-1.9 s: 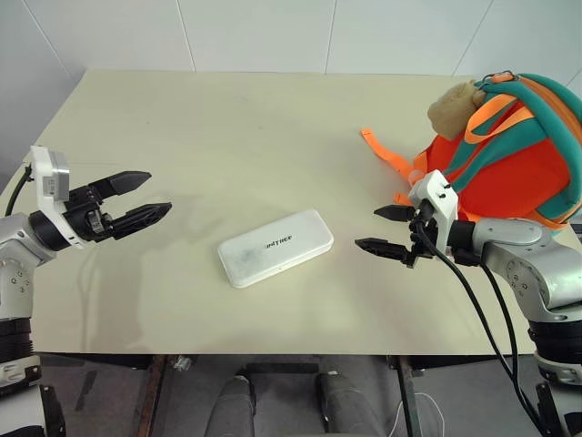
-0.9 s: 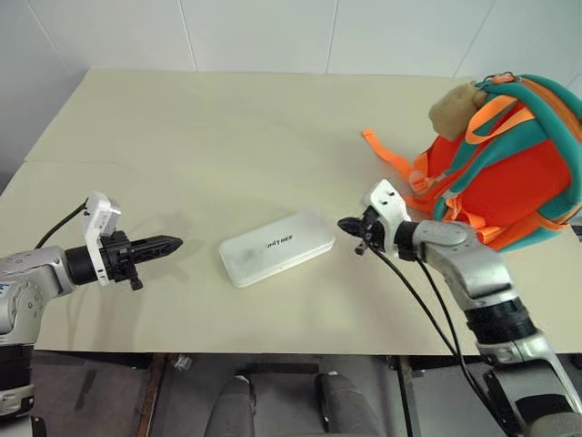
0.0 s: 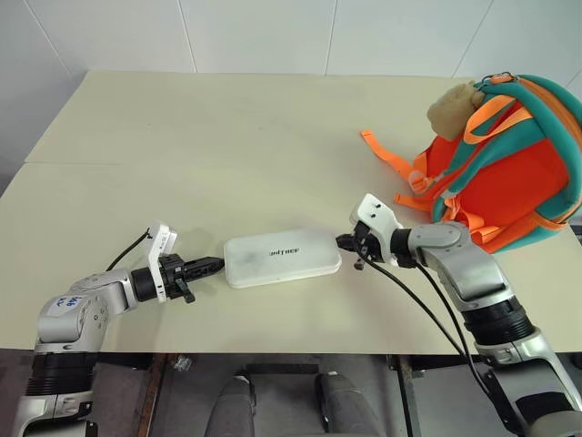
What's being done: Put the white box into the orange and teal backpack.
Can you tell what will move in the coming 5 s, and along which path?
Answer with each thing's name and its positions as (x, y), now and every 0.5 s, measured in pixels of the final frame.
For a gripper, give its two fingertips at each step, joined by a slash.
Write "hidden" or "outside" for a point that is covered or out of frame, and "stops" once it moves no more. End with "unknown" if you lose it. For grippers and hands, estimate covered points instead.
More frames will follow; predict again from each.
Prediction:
white plastic box: (283, 259) (286, 275) (286, 279) (286, 279) (287, 278) (289, 275) (286, 271) (282, 263) (276, 245) (261, 208) (245, 172)
orange and teal backpack: (507, 164) (507, 164) (507, 164) (507, 164) (509, 165) (515, 168) (514, 167) (511, 166) (509, 165) (501, 160) (493, 156)
tan plush zipper charm: (453, 110) (453, 110) (453, 110) (453, 110) (455, 111) (462, 115) (461, 114) (458, 113) (455, 112) (446, 107) (438, 101)
left gripper: (225, 262)/(221, 266) (227, 268)/(223, 272) (216, 269)/(208, 264) (211, 259)/(204, 267) (231, 260)/(227, 275) (250, 259)/(242, 273) (251, 262)/(244, 270) (246, 255)/(240, 261) (240, 242)/(234, 245) (225, 212)/(220, 220) (209, 183)/(206, 195)
right gripper: (336, 240)/(339, 239) (344, 266)/(348, 264) (365, 274)/(371, 255) (366, 281)/(375, 248) (362, 283)/(371, 248) (349, 283)/(358, 249) (355, 277)/(368, 244) (392, 248)/(417, 220) (430, 218)/(465, 196) (418, 179)/(446, 167) (406, 141)/(427, 139)

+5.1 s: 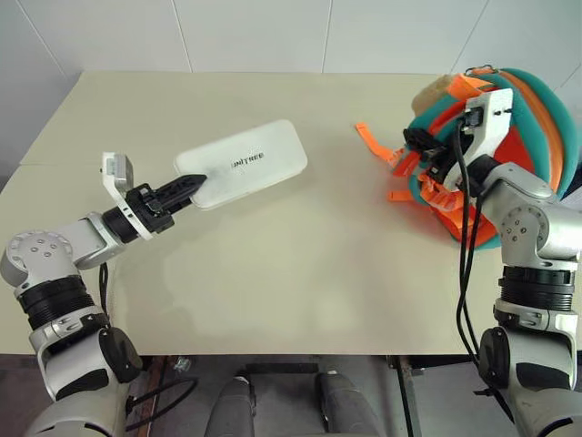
white plastic box: (242, 165) (195, 130) (196, 139) (192, 134) (198, 131) (233, 159) (246, 158) (209, 144) (229, 169) (295, 184) hidden
orange and teal backpack: (491, 155) (360, 162) (358, 189) (361, 190) (360, 188) (363, 189) (367, 188) (364, 191) (364, 195) (363, 191) (360, 189)
tan plush zipper charm: (436, 100) (291, 137) (286, 198) (299, 195) (304, 192) (306, 196) (310, 192) (309, 204) (306, 216) (300, 206) (289, 198)
left gripper: (206, 177)/(204, 190) (165, 143)/(163, 157) (162, 149)/(159, 162) (149, 145)/(146, 152) (147, 147)/(144, 150) (181, 168)/(175, 157) (195, 164)/(188, 147) (150, 157)/(145, 141) (168, 179)/(162, 157) (247, 185)/(244, 164) (258, 189)/(253, 161)
right gripper: (404, 133)/(423, 133) (306, 166)/(322, 165) (324, 243)/(338, 229) (343, 242)/(355, 228) (345, 238)/(355, 225) (340, 240)/(351, 227) (343, 237)/(353, 224) (344, 240)/(354, 227) (341, 245)/(351, 230) (339, 239)/(349, 226) (336, 238)/(347, 225)

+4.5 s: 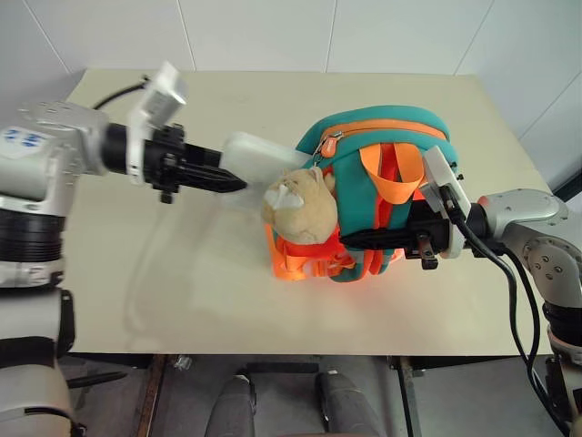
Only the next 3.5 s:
orange and teal backpack: (363, 191) (360, 189) (357, 187) (358, 187) (357, 187) (356, 187) (352, 188) (350, 188)
tan plush zipper charm: (300, 206) (289, 198) (278, 190) (275, 179) (264, 165) (253, 150) (237, 174) (237, 210)
left gripper: (247, 185)/(244, 164) (258, 189)/(253, 161) (269, 194)/(263, 157) (257, 191)/(250, 161) (251, 176)/(245, 154) (246, 161)/(239, 147) (234, 184)/(228, 172) (236, 220)/(228, 206)
right gripper: (339, 239)/(349, 226) (336, 238)/(347, 225) (333, 236)/(344, 223) (330, 237)/(343, 224) (329, 237)/(342, 225) (328, 238)/(341, 226) (332, 242)/(347, 227) (340, 248)/(356, 225)

